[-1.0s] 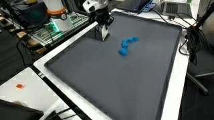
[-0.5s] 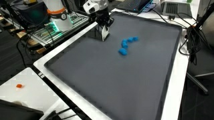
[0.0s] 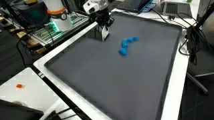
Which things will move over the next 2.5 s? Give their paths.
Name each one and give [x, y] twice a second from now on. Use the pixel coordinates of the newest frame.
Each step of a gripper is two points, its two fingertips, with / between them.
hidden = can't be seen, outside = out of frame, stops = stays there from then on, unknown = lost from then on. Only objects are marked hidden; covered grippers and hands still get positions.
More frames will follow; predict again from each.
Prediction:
gripper: [107, 30]/[107, 30] [104, 30]/[109, 30] [100, 28]/[111, 29] [97, 25]/[109, 26] [97, 17]/[111, 16] [106, 9]/[120, 4]

